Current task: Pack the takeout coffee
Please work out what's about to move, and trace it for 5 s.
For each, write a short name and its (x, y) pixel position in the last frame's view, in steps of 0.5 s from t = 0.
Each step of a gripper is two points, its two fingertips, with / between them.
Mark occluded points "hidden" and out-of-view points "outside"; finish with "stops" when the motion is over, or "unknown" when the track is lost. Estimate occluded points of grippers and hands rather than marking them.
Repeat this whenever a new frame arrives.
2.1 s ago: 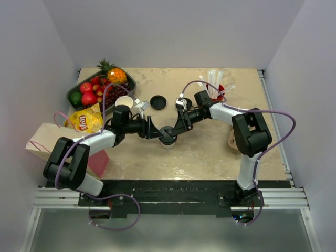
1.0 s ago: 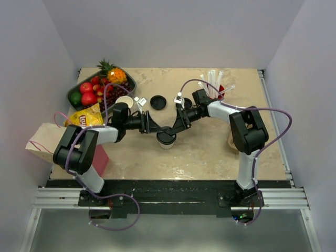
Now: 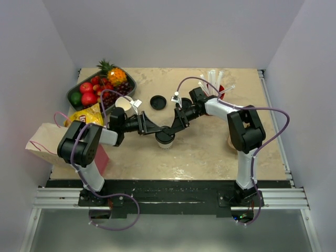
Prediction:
cardboard cup carrier: (241, 132) (241, 132) (241, 132) (241, 132) (241, 132) (241, 132) (241, 132) (241, 132) (241, 132) (242, 122) (242, 112)
robot's left gripper: (159, 130)/(161, 129) (155, 131)/(160, 133) (152, 129)/(159, 135) (149, 96)/(158, 108) (136, 82)/(147, 96) (134, 86)/(146, 100) (133, 85)/(146, 98) (134, 86)/(146, 99) (134, 88)/(146, 100) (134, 87)/(147, 100) (135, 82)/(147, 95)
robot's right gripper: (169, 134)/(170, 133) (168, 130)/(169, 129) (166, 128)/(168, 126) (164, 112)/(166, 107) (181, 83)/(187, 74) (234, 117)/(241, 112) (238, 129)/(248, 128) (237, 129)/(246, 130) (239, 129)/(246, 130) (242, 125)/(248, 126) (246, 117)/(251, 117)

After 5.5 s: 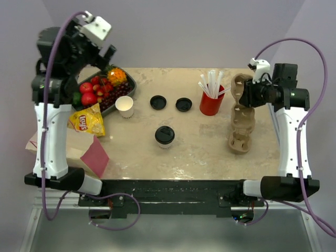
paper bag with pink handles: (69, 149) (69, 149) (71, 149) (74, 149) (75, 150) (75, 150) (76, 150) (78, 151) (78, 139) (84, 121) (99, 120)
cardboard cup carrier: (243, 102) (217, 99) (200, 98) (197, 99) (195, 99) (194, 100) (194, 102) (195, 103) (195, 103) (194, 100) (193, 97)
robot's left gripper: (85, 31)/(108, 49) outside/(8, 105) (34, 103)/(50, 122) (27, 83)/(49, 97) (39, 98)/(58, 117) (33, 102)/(52, 120) (53, 111)/(66, 128) (63, 115)/(67, 121) (67, 116)/(67, 116) (70, 96)/(70, 96) (85, 98)/(85, 98)
robot's right gripper: (240, 101)/(245, 99) (204, 98)/(208, 94) (199, 99)/(202, 95) (196, 99)/(199, 95) (194, 100)/(197, 96) (193, 102)/(197, 98) (193, 103)/(196, 100) (194, 105)/(197, 101) (194, 104)/(197, 101) (193, 100)/(196, 97) (193, 100)/(196, 96)

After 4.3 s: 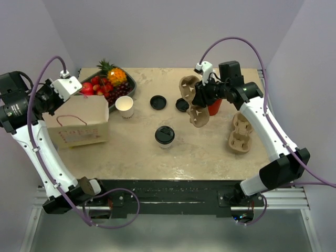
paper bag with pink handles: (77, 121) (94, 121) (106, 118) (117, 114) (121, 110) (123, 116) (120, 129) (120, 135) (122, 134) (123, 134) (124, 136)
cardboard cup carrier: (194, 101) (194, 99) (192, 94) (190, 89) (189, 86) (182, 90) (169, 96) (155, 96) (137, 114) (121, 132) (118, 135)
white paper cup without lid: (125, 107) (125, 107) hidden hidden hidden (134, 96) stops
robot's left gripper: (63, 95)/(63, 95) (80, 98)/(80, 98) (88, 102)/(88, 102) (104, 94)/(104, 94) (103, 84)/(103, 84) (105, 106)/(105, 106) (101, 106)/(101, 106) (107, 119)/(107, 119) stops
robot's right gripper: (193, 102)/(197, 99) (193, 100)/(196, 96) (193, 96)/(196, 92) (188, 87)/(192, 84) (188, 87)/(192, 84) (183, 90)/(186, 86) (171, 100)/(172, 94) (159, 100)/(160, 92) (132, 115)/(131, 107) (126, 135)/(123, 127) (120, 136)/(118, 128)

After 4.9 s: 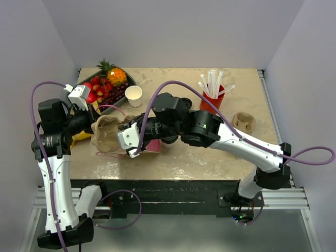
paper bag with pink handles: (124, 136) (124, 137) (125, 139) (126, 141) (126, 143) (126, 144) (126, 146) (125, 148) (126, 150) (129, 149) (132, 149)
cardboard cup carrier: (118, 134) (123, 140) (126, 139) (128, 140) (127, 141) (126, 143) (125, 145) (125, 150) (126, 152) (130, 150) (135, 148)
robot's left gripper: (109, 119)/(109, 119) (108, 118)/(108, 118) (109, 121)/(109, 121) (112, 122)/(112, 122) (110, 123)/(110, 123) (109, 123)/(109, 123) (107, 122)/(107, 122) (111, 120)/(111, 120) (111, 125)/(112, 125) (100, 112)/(114, 114) (92, 99)/(109, 101)
robot's right gripper: (121, 136)/(118, 128) (124, 144)/(121, 137) (128, 144)/(126, 137) (131, 148)/(128, 142) (131, 146)/(128, 140) (129, 147)/(126, 141) (126, 150)/(124, 144) (126, 155)/(124, 149) (127, 158)/(126, 152) (131, 158)/(130, 152) (137, 154)/(136, 149)

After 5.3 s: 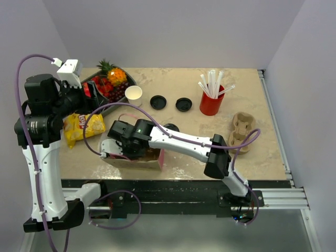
paper bag with pink handles: (132, 148) (132, 149) (132, 150) (131, 152) (131, 154) (134, 158) (140, 165) (140, 165) (139, 162) (135, 156) (129, 139)
cardboard cup carrier: (135, 148) (136, 148) (135, 150) (134, 152) (133, 154) (136, 159) (141, 167) (141, 167) (139, 166) (135, 162) (128, 147)
robot's left gripper: (92, 98)/(108, 100) (92, 99)/(108, 100) (93, 102)/(109, 102) (91, 100)/(108, 103) (95, 104)/(111, 109) (103, 115)/(116, 126) (103, 110)/(116, 126) (118, 122)/(124, 137) (127, 130)/(128, 133) (118, 130)/(118, 130) (111, 130)/(111, 130)
robot's right gripper: (138, 155)/(137, 149) (141, 157)/(140, 152) (144, 162)/(142, 152) (142, 162)/(140, 145) (138, 156)/(136, 135) (136, 147)/(134, 123) (133, 136)/(135, 108) (140, 119)/(146, 91) (145, 108)/(152, 81) (154, 89)/(165, 69) (151, 94)/(161, 76)

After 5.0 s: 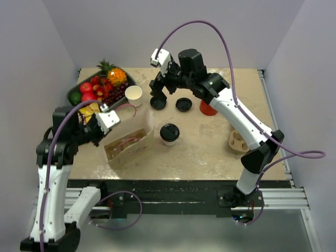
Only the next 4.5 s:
paper bag with pink handles: (129, 139) (134, 151) (132, 155) (137, 153) (137, 151) (137, 151) (133, 154) stops
cardboard cup carrier: (128, 146) (132, 150) (133, 159) (137, 159) hidden hidden hidden hidden hidden hidden
robot's left gripper: (112, 128)/(112, 128) (113, 137)/(113, 137) (115, 134)/(115, 134) (115, 135)/(115, 135) (115, 132)/(115, 132) (114, 132)/(114, 132) (107, 137)/(107, 137) stops
robot's right gripper: (151, 93)/(161, 75) (151, 99)/(160, 81) (156, 99)/(163, 82) (177, 121)/(172, 103) (178, 131)/(166, 116) (180, 137)/(167, 123) (175, 138)/(163, 125) (175, 137)/(162, 123) (173, 137)/(162, 123) (172, 139)/(160, 126)

